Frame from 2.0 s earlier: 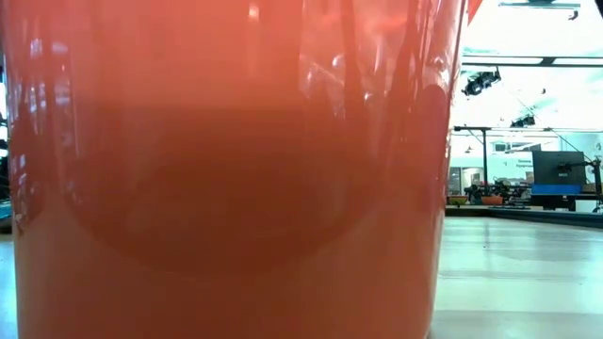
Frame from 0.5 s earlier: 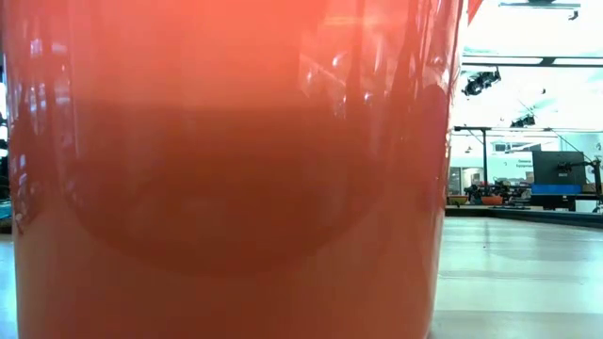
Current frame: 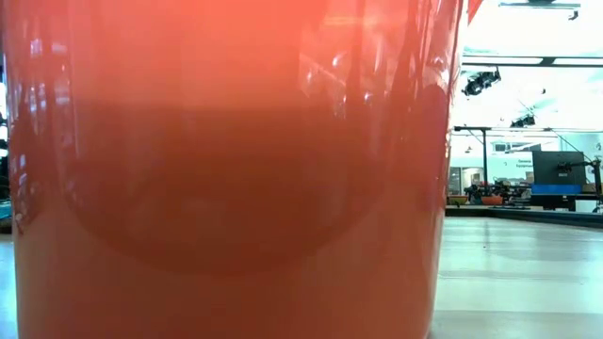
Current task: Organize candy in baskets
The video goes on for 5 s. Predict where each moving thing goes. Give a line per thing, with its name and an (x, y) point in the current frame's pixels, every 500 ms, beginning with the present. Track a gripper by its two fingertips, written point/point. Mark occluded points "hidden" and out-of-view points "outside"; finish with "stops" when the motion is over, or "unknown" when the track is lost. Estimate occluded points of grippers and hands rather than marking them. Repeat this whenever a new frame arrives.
black robot gripper: outside outside (367, 118)/(349, 118) (370, 154)/(351, 154) (369, 200)/(350, 200) (361, 210)/(342, 210) (355, 212)/(339, 212) (353, 212)/(344, 212) (359, 208)/(352, 208) (367, 187)/(360, 187) (377, 129)/(370, 129)

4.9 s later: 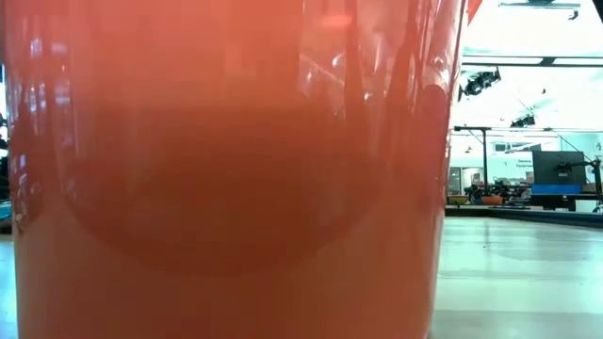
black robot gripper: (372, 146)/(366, 146) (396, 61)/(389, 61) outside outside outside outside outside (371, 98)/(352, 98) (348, 166)/(329, 166) (335, 199)/(317, 199) (326, 209)/(307, 209)

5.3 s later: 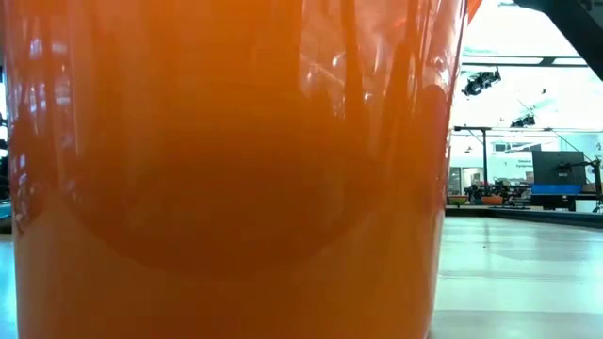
black robot gripper: (320, 212)/(301, 212) (311, 212)/(302, 212) (314, 209)/(308, 209) (325, 186)/(318, 186) (351, 118)/(345, 118) (382, 42)/(375, 42) outside outside outside (349, 75)/(330, 75) (340, 109)/(321, 109)

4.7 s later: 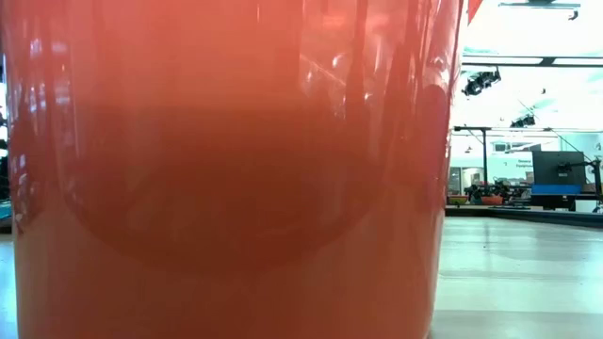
black robot gripper: (349, 75)/(330, 75) (334, 132)/(316, 132) (319, 181)/(300, 181) (308, 207)/(289, 207) (301, 212)/(292, 212) (305, 188)/(299, 188) (316, 148)/(309, 148) (349, 61)/(342, 61) outside outside outside

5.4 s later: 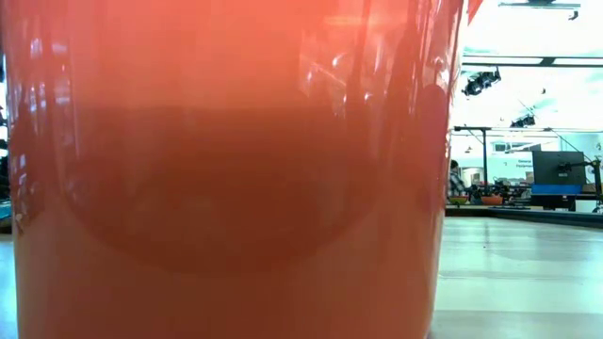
black robot gripper: outside outside outside outside outside outside (439, 108)/(433, 108) (470, 115)/(463, 115) (508, 124)/(500, 124) (512, 129)/(504, 129) (507, 132)/(499, 132)

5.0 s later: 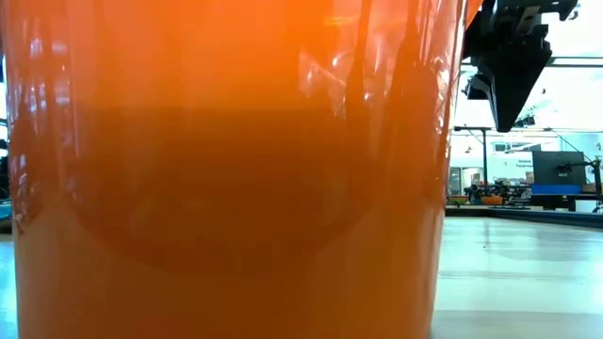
black robot gripper: (507, 132)/(499, 132) (499, 135)/(493, 134) (489, 139)/(484, 139) (483, 141)/(478, 141) (483, 141)/(477, 141) (479, 141)/(473, 141) (475, 140)/(470, 140) (475, 140)/(469, 140) (468, 139)/(463, 138) (458, 139)/(454, 138) (455, 141)/(452, 140)

